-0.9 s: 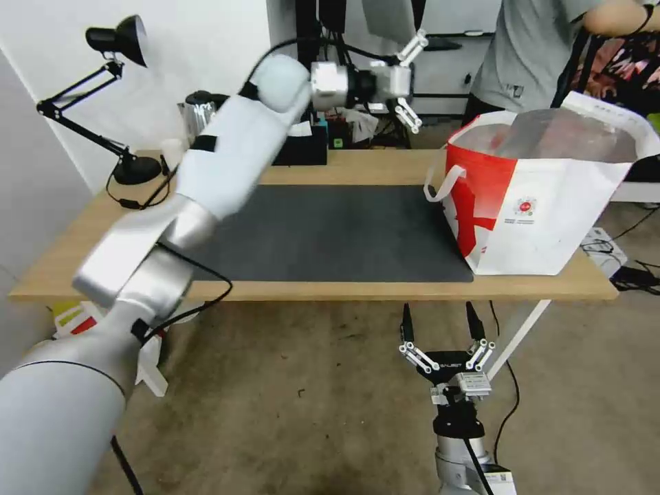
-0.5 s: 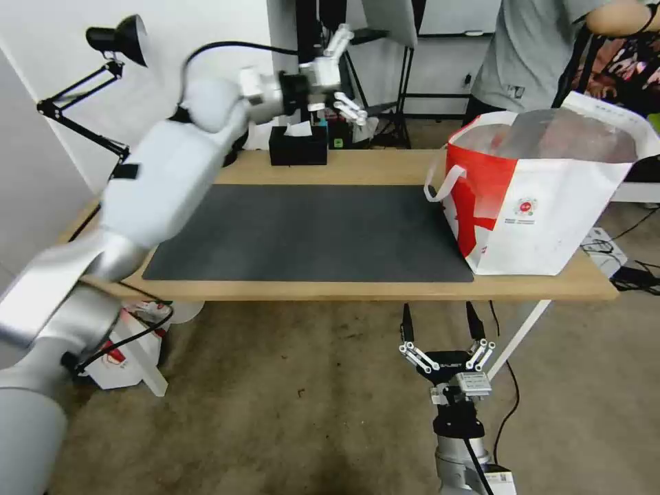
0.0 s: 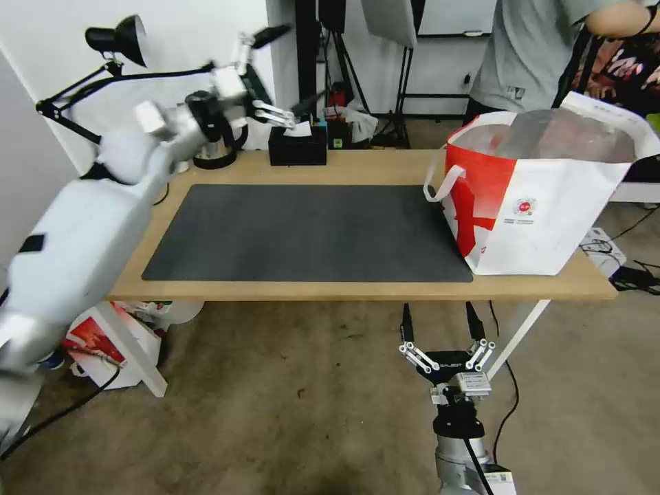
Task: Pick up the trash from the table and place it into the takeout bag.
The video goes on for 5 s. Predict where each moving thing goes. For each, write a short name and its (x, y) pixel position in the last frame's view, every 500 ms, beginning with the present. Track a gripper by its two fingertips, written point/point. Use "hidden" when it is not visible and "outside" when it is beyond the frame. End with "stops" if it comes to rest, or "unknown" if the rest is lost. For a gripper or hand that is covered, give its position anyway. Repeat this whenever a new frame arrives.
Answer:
robot's left gripper: (293, 29)/(325, 92) (180, 33)/(236, 89) (139, 84)/(201, 125) (99, 113)/(169, 142) (65, 172)/(141, 190) (89, 218)/(159, 230) (136, 249)/(195, 260) (148, 282)/(204, 293) (144, 284)/(201, 295) (134, 287)/(193, 296) (131, 296)/(189, 303)

